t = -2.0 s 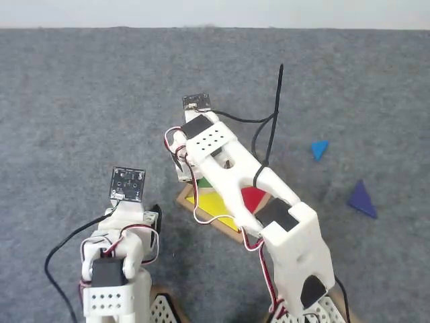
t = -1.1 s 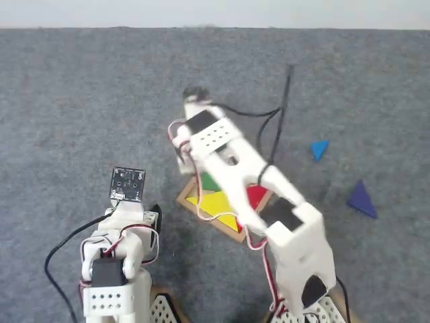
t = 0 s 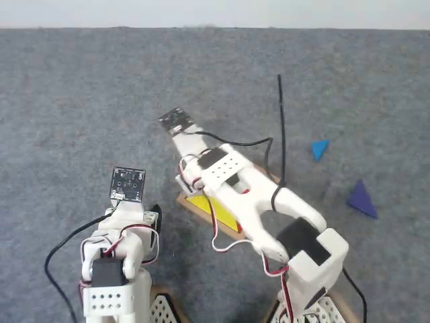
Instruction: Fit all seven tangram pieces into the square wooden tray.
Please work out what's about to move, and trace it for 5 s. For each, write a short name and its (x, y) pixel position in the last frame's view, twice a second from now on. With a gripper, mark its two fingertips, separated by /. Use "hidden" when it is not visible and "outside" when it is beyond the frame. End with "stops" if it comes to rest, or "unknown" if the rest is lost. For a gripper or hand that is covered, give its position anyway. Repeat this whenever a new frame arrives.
right gripper: (206, 186)/(213, 182) (211, 179)/(218, 176) (218, 177)/(225, 174) (226, 180)/(232, 178) (211, 182)/(218, 178) (214, 181)/(221, 178) (251, 170)/(258, 167) (293, 159)/(299, 157) (324, 166)/(331, 165) (328, 174)/(335, 172) (283, 162)/(290, 160)

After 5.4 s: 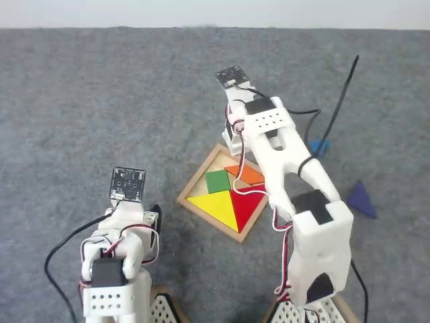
right gripper: (247, 153)/(254, 150) (234, 164)/(241, 161) (242, 168)/(249, 166) (296, 169)/(303, 167) (341, 183)/(352, 180) (357, 202)/(375, 194) (355, 208)/(374, 200) (354, 208)/(373, 200) (354, 206)/(371, 201) stops

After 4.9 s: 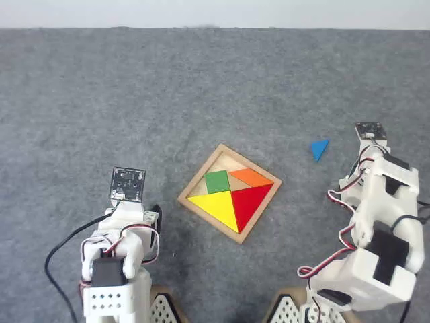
purple triangle: hidden hidden hidden (243, 154) (237, 153) (226, 152) (213, 158) (210, 161) (218, 161) (219, 158) (218, 157)
right gripper: (354, 205)/(370, 201) (351, 195)/(368, 190) (307, 181)/(322, 174) (256, 166)/(271, 156) (229, 156)/(244, 150) (218, 150)/(233, 152) (205, 153)/(221, 161) (202, 156)/(218, 164) (208, 153)/(230, 163) (211, 141)/(230, 144) (217, 140)/(229, 138)

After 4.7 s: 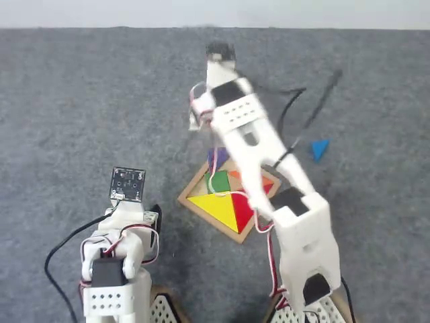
purple triangle: (218, 157) (218, 157) (219, 160) (218, 161) (218, 161) (219, 162) hidden hidden hidden (225, 163) (225, 163)
right gripper: (211, 135)/(228, 135) (221, 143)/(229, 139) (232, 149)/(238, 146) (235, 148)/(242, 144) (228, 148)/(235, 145) (228, 157)/(235, 154) (212, 165)/(218, 161) (211, 162)/(218, 158) (231, 153)/(238, 149) (254, 147)/(262, 145) (280, 144)/(294, 146)

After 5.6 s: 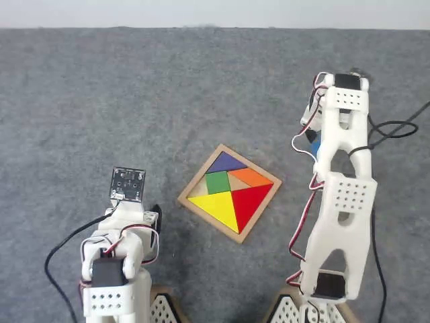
small blue triangle: (319, 149) (317, 149) (309, 148) (302, 149) (303, 150) (301, 151) (300, 151) (300, 151) (300, 151) (302, 148) (298, 147)
right gripper: (312, 142)/(331, 148) (311, 142)/(327, 149) (303, 141)/(319, 149) (292, 144)/(313, 147) (295, 156)/(314, 144) (293, 164)/(310, 144) (291, 163)/(309, 146) (291, 162)/(310, 148) (290, 161)/(311, 150) (292, 155)/(315, 155) (288, 155)/(314, 160)

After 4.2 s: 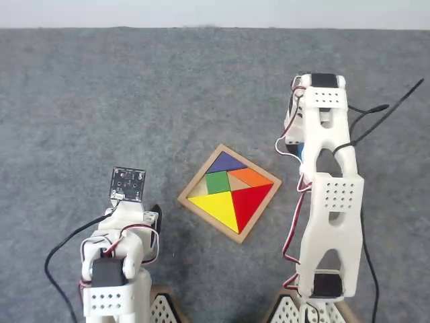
small blue triangle: (304, 149) (300, 148) (297, 147) (301, 148) (299, 148) (298, 148) (298, 148) (297, 148) (271, 147) (230, 174) (215, 185)
right gripper: (294, 155)/(316, 151) (290, 155)/(315, 157) (288, 156)/(313, 162) (291, 156)/(313, 161) (291, 147)/(311, 152) (290, 141)/(308, 149) (290, 142)/(306, 150) (289, 145)/(304, 150) (263, 147)/(278, 147) (221, 174)/(236, 169) (205, 184)/(221, 179)

